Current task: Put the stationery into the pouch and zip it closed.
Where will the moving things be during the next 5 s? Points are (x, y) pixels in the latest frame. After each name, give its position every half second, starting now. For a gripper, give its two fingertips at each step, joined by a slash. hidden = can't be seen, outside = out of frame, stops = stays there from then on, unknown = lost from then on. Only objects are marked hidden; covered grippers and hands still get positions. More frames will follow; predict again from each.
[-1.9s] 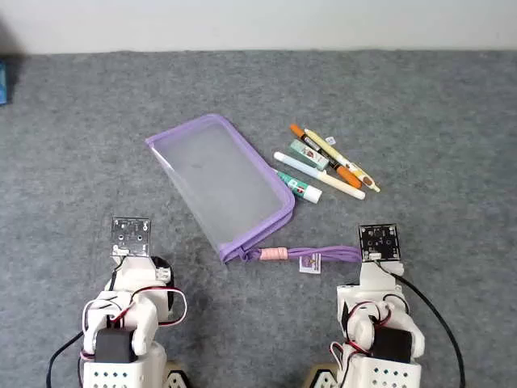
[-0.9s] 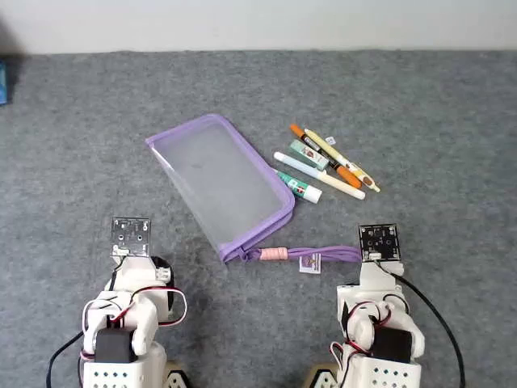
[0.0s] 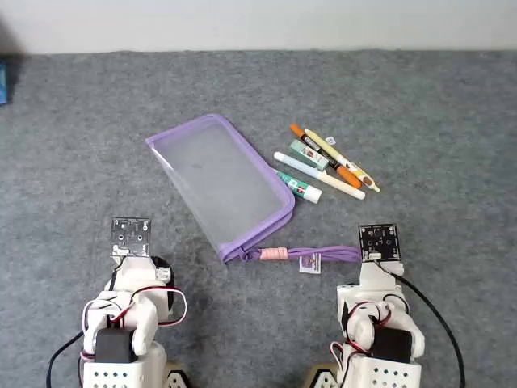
purple mesh zipper pouch: (221, 184) (221, 184) (221, 184) (221, 184) (221, 184) (221, 184) (220, 183) (213, 178) (202, 169) (200, 163) (198, 160)
left gripper: (144, 270)/(153, 270) (144, 270)/(153, 270) (144, 270)/(153, 270) (144, 270)/(153, 270) (144, 270)/(153, 270) (144, 270)/(153, 270) (149, 269)/(158, 269) (153, 260)/(163, 259) (148, 240)/(160, 238) (156, 225)/(191, 226) (157, 217)/(200, 217)
right gripper: (363, 288)/(372, 287) (357, 274)/(370, 272) (352, 260)/(369, 257) (332, 253)/(350, 245) (289, 256)/(306, 236) (264, 258)/(279, 233) (265, 256)/(276, 237) (256, 243)/(262, 233) (236, 224)/(242, 216) (231, 215)/(236, 207) (226, 211)/(231, 203)

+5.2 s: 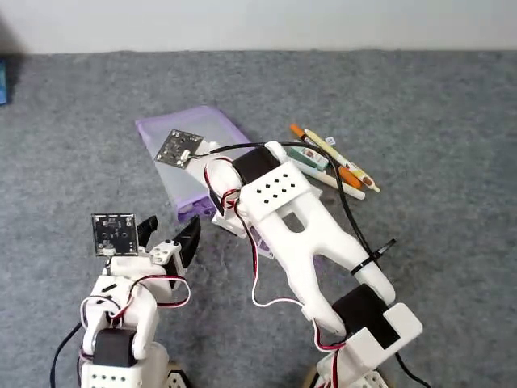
purple mesh zipper pouch: (197, 160) (197, 160) (197, 160) (197, 160) (196, 159) (196, 157) (197, 157) (201, 168) (196, 185) (192, 188) (204, 189)
left gripper: (155, 216)/(198, 215) (156, 210)/(191, 210) (156, 215)/(186, 214) (155, 218)/(186, 217) (156, 214)/(181, 212) (158, 205)/(174, 205) (158, 197)/(167, 197) (150, 194)/(158, 194) (138, 205)/(146, 205) (124, 205)/(131, 205) (152, 208)/(162, 205)
right gripper: (224, 212)/(229, 204) (223, 213)/(229, 205) (223, 213)/(229, 205) (223, 213)/(229, 205) (223, 212)/(228, 204) (222, 211)/(228, 203) (224, 209)/(230, 201) (236, 203)/(242, 195) (260, 202)/(265, 194) (281, 199)/(287, 191) (285, 191)/(291, 183)

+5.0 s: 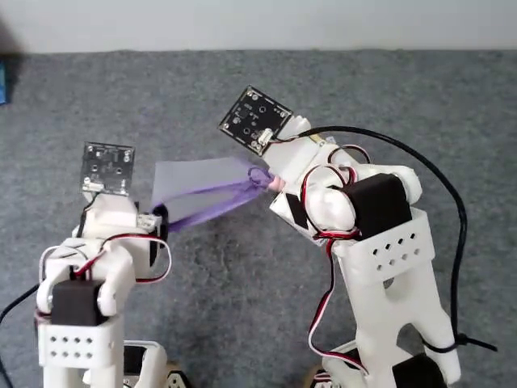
purple mesh zipper pouch: (204, 189) (202, 194) (200, 198) (198, 201) stops
green glue stick: hidden hidden hidden (294, 183) (294, 183) (294, 183) (294, 183) (299, 177) (306, 166) (315, 163) (279, 165)
left gripper: (152, 208)/(162, 205) (148, 208)/(157, 207) (145, 208)/(152, 209) stops
right gripper: (285, 191)/(291, 183) (290, 194)/(300, 181) (295, 196)/(310, 180) (295, 196)/(314, 177) (288, 190)/(309, 173) (281, 185)/(303, 168) (281, 187)/(301, 170) (286, 181)/(303, 165) (292, 165)/(307, 153) (302, 167)/(322, 155) (261, 171)/(291, 162)

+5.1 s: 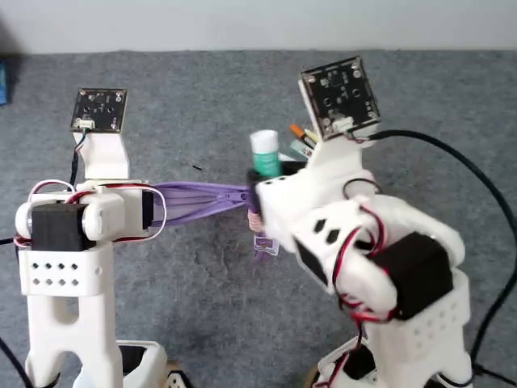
green glue stick: (269, 166) (211, 159) (180, 169) (171, 170) (183, 177) (169, 200) stops
pale blue and cream pen: (319, 175) hidden (319, 175) (319, 175) (319, 175) hidden hidden (319, 175) (319, 175) (317, 179) (312, 187)
right gripper: (250, 172)/(283, 164) (191, 164)/(223, 154) (163, 172)/(192, 159) (153, 172)/(182, 156) (164, 183)/(194, 160) (226, 173)/(238, 158) (288, 163)/(300, 152) (307, 166)/(326, 152) (295, 170)/(318, 150) (292, 175)/(317, 153) (289, 180)/(313, 160)

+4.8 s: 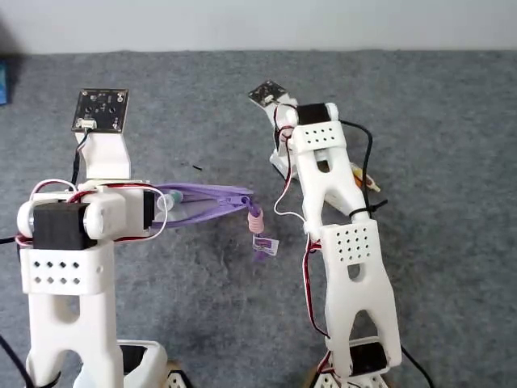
pale blue and cream pen: (315, 184) (308, 192) (313, 185) (320, 174) (306, 198) (266, 204) (231, 167) (208, 184) (186, 201) (183, 213) (178, 212)
mint green eraser: hidden hidden hidden hidden (313, 150) (280, 167) (251, 138) (222, 160) (193, 182) (186, 198) (187, 202)
right gripper: (289, 179)/(315, 158) (288, 181)/(311, 162) (292, 169)/(322, 152) (298, 153)/(336, 138) (286, 176)/(330, 159) (250, 188)/(297, 171) (217, 158)/(266, 140) (193, 181)/(235, 160) (169, 204)/(205, 180) (166, 218)/(197, 190) (168, 221)/(196, 188)

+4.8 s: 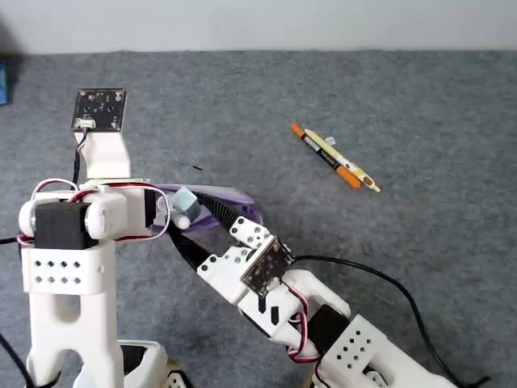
purple mesh zipper pouch: (199, 207) (199, 203) (199, 203) (199, 203) (199, 202) (199, 196) stops
pale blue and cream pen: (183, 217) (170, 206) (170, 205) (170, 205) (170, 205) (170, 202) stops
right gripper: (166, 222)/(195, 192) (170, 218)/(197, 183) (224, 195)/(257, 167) (278, 177)/(315, 158) (319, 164)/(357, 150) (313, 165)/(343, 143) (316, 167)/(344, 145) (316, 168)/(342, 148) (311, 161)/(335, 141) (307, 154)/(331, 134) (309, 162)/(330, 143)

